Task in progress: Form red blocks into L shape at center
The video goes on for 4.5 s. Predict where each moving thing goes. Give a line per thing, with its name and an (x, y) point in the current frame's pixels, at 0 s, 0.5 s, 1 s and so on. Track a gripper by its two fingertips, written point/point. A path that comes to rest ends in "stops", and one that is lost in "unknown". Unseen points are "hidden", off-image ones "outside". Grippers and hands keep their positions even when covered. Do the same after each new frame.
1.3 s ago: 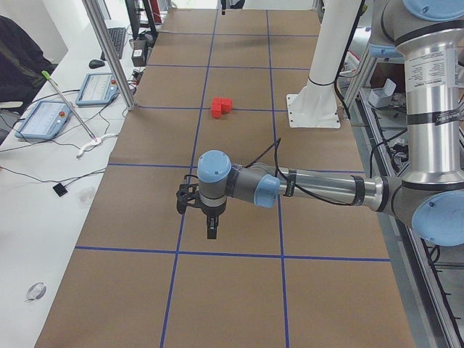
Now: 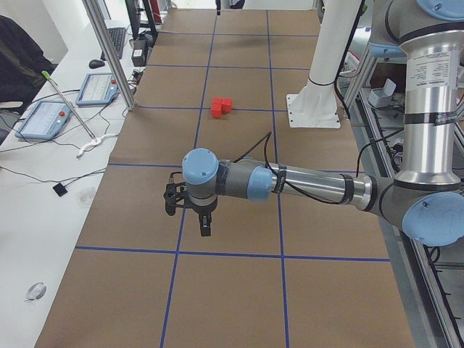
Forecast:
robot's left gripper: (206, 231)/(206, 205) (207, 231)/(207, 205) (207, 231)/(207, 206) (207, 232)/(207, 206) (207, 232)/(207, 207) (207, 232)/(207, 207) (208, 233)/(207, 207) (207, 232)/(206, 206) (207, 236)/(206, 210) (209, 250)/(208, 224)

